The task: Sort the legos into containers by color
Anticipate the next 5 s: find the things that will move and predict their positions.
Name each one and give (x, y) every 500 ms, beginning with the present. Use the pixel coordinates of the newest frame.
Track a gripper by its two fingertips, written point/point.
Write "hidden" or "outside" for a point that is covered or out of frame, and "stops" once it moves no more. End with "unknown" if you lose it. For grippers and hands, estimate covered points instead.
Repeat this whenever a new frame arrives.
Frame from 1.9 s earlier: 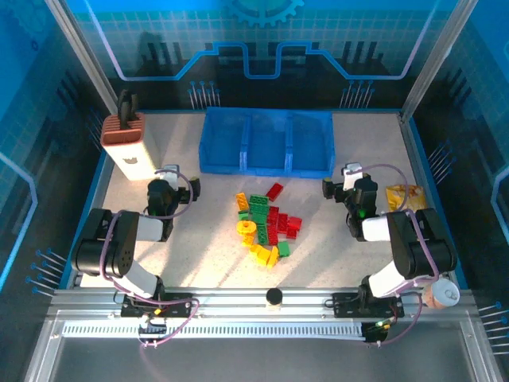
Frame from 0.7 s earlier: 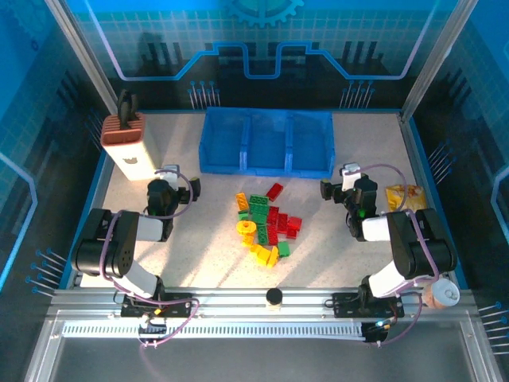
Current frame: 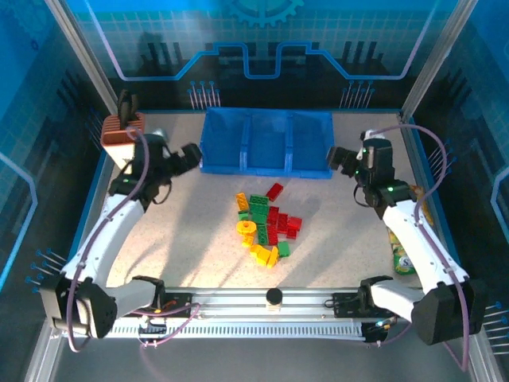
robot's left gripper: (171, 164)/(196, 152) (215, 218)/(238, 216) (233, 249)/(252, 253) (244, 249)/(260, 250) (246, 249)/(260, 249) (241, 247)/(254, 247) (240, 251)/(254, 252) (241, 250)/(257, 252) (243, 247)/(254, 249) (243, 241)/(252, 242) (232, 213)/(241, 214)
robot's right gripper: (336, 151)/(365, 159) (312, 187)/(340, 192) (310, 223)/(333, 224) (301, 238)/(318, 238) (296, 243)/(312, 243) (290, 245)/(306, 243) (289, 241)/(306, 240) (294, 240)/(311, 239) (295, 240)/(312, 240) (296, 238)/(312, 238) (296, 236)/(312, 236)

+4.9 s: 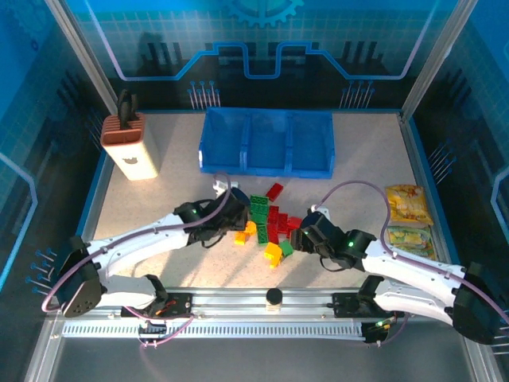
robot's left gripper: (233, 214)/(241, 214) (216, 170)/(224, 168) (219, 144)/(226, 143) (218, 147)/(230, 144) (199, 136)/(220, 130) (195, 140)/(207, 136) (199, 155)/(204, 153) (194, 159)/(205, 157) (185, 155)/(206, 150) (218, 226)/(240, 227) (229, 232)/(245, 233)
robot's right gripper: (296, 236)/(312, 236) (293, 239)/(308, 239) (292, 241)/(307, 241) (292, 240)/(307, 240) (291, 240)/(307, 240) (291, 241)/(306, 241) (291, 242)/(305, 242) (291, 243)/(306, 243) (281, 237)/(298, 235) (278, 217)/(299, 215) (296, 229)/(316, 228)

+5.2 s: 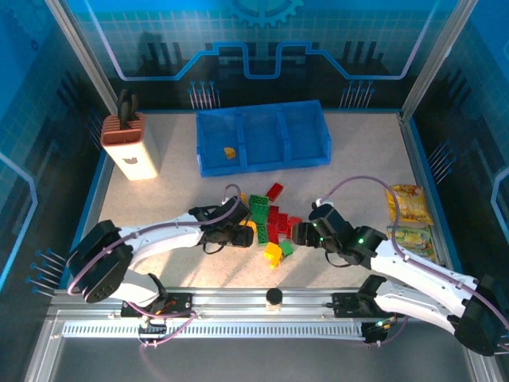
robot's left gripper: (231, 236)/(247, 238) (238, 240)/(245, 241) (219, 190)/(227, 190) (220, 151)/(227, 150) (213, 152)/(232, 150) (229, 207)/(250, 209) (236, 223)/(257, 228) (234, 224)/(251, 229) (233, 221)/(248, 225) (212, 167)/(228, 165) (214, 144)/(229, 142)
robot's right gripper: (297, 230)/(317, 230) (298, 233)/(317, 233) (298, 234)/(316, 235) (298, 234)/(316, 235) (300, 236)/(318, 237) (296, 238)/(314, 239) stops

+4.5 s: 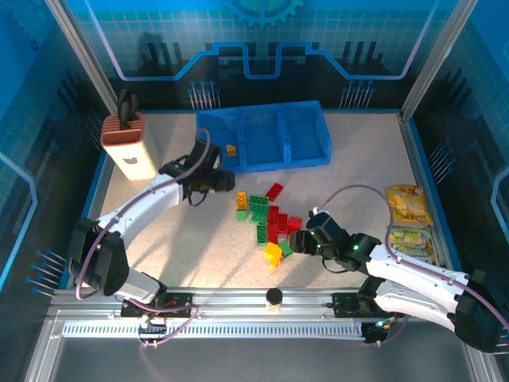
small red lego brick: (294, 224) hidden hidden hidden hidden hidden hidden hidden hidden (263, 154) (267, 156)
robot's left gripper: (213, 183)/(229, 183) (214, 142)/(229, 140) (209, 146)/(230, 143) (199, 155)/(222, 151) (196, 191)/(218, 188) (193, 204)/(215, 201) (190, 208)/(212, 206) (190, 210)/(212, 208) (190, 211)/(212, 209) (193, 218)/(215, 217) (198, 220)/(220, 219)
robot's right gripper: (294, 239)/(311, 239) (293, 239)/(311, 239) (293, 234)/(311, 235) (292, 225)/(308, 227) (289, 224)/(305, 225) (290, 220)/(300, 221) (290, 214)/(299, 214) (292, 213)/(301, 213) (270, 161)/(280, 161) (252, 142)/(263, 143) (255, 144)/(272, 145)

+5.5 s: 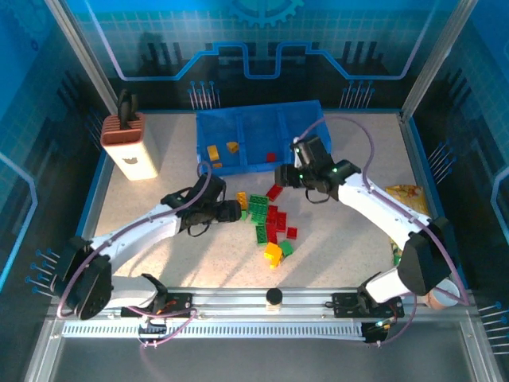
long red lego brick: (274, 192) (274, 192) (274, 192) (275, 192) (273, 175) (268, 154) (258, 155) (258, 158) (261, 158) stops
robot's left gripper: (216, 213)/(236, 212) (221, 215)/(240, 214) (211, 219)/(230, 218) (209, 222)/(228, 221) (208, 222)/(228, 222) (207, 221)/(226, 220) (206, 220)/(225, 220) (222, 227)/(241, 230) (244, 237)/(262, 241) (254, 236)/(269, 239) (253, 236)/(262, 237)
robot's right gripper: (279, 176)/(295, 175) (273, 186)/(289, 187) (270, 188)/(285, 190) (269, 190)/(282, 191) (275, 190)/(281, 191) (261, 138)/(267, 139) (256, 145)/(274, 146) (267, 148)/(287, 149) (292, 196)/(311, 199) (296, 213)/(315, 216) (301, 216)/(319, 220)

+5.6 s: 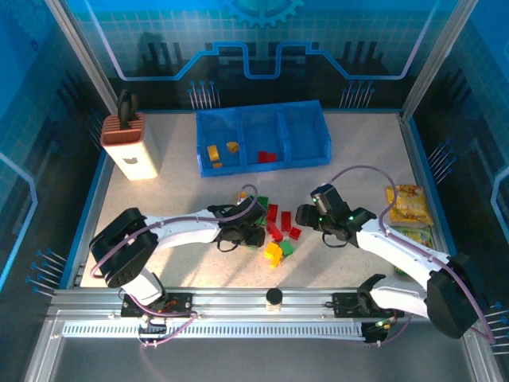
blue three-compartment bin: (263, 138) (263, 138) (263, 138) (263, 138) (263, 138) (263, 138) (265, 137) (266, 135) (267, 139) (265, 152) (264, 166)
small yellow lego brick: (232, 147) (232, 147) (232, 147) hidden (232, 147) (232, 147) (234, 143) (236, 138) (236, 140) (234, 154) (232, 169)
small yellow lego brick: (217, 166) hidden hidden hidden hidden hidden hidden hidden (218, 154) (215, 170) (213, 185)
round yellow lego piece: (213, 153) (213, 153) (213, 153) (213, 153) (213, 153) (213, 153) (215, 148) (217, 141) (217, 143) (214, 157) (212, 172)
long green lego brick: (252, 239) hidden hidden hidden (305, 142) hidden hidden hidden (305, 143) hidden hidden
robot's left gripper: (247, 237)/(259, 239) (247, 235)/(255, 237) (261, 207)/(270, 209) (295, 146)/(303, 147) (303, 132)/(313, 133) (288, 133)/(310, 136) (280, 136)/(299, 137) (283, 146)/(291, 147) (280, 150)/(286, 151) (283, 174)/(289, 174) (274, 183)/(296, 183)
robot's right gripper: (301, 215)/(319, 219) (304, 214)/(321, 218) (308, 212)/(326, 217) (319, 215)/(337, 220) (321, 217)/(339, 223) (318, 218)/(336, 224) (318, 219)/(336, 224) (319, 219)/(337, 225) (321, 220)/(338, 226) (321, 223)/(337, 228) (314, 229)/(332, 232)

